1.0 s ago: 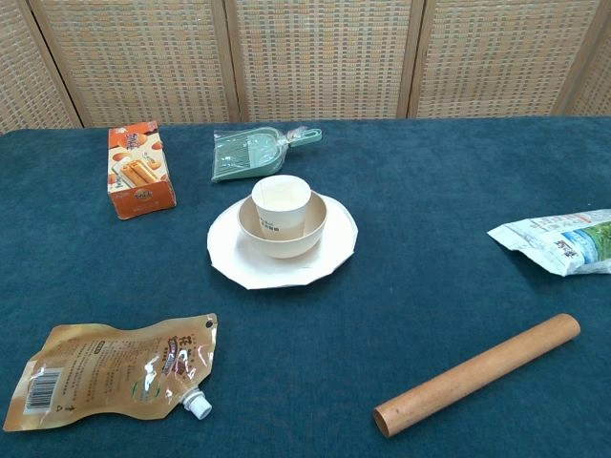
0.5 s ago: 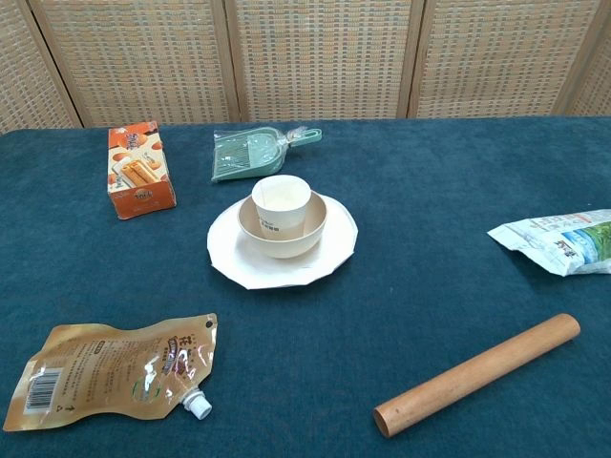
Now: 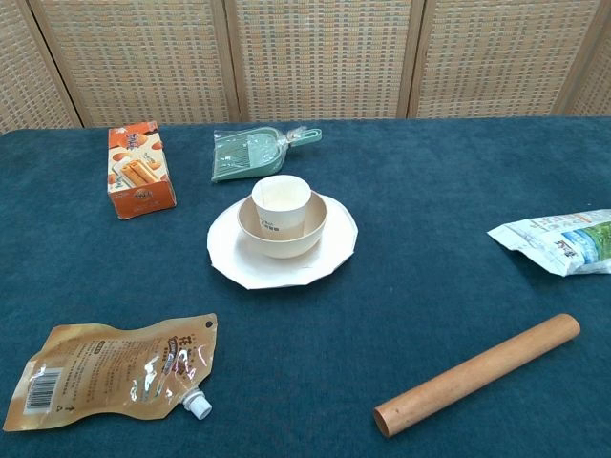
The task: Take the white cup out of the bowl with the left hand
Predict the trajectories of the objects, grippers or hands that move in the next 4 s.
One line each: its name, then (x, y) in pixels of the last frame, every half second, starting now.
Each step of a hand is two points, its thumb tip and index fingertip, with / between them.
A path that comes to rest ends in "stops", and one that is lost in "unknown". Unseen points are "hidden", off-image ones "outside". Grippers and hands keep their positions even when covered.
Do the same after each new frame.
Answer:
white paper cup: (282, 211) (282, 211) (282, 211) (282, 211) (287, 201) (220, 179) (156, 213) (142, 231) (141, 235)
left robot hand: outside (146, 193)/(191, 119) (242, 223)/(282, 152) (255, 224)/(286, 170) (270, 209)/(292, 166) (203, 185)/(224, 140) (139, 219)/(157, 175) (112, 240)/(147, 167) outside

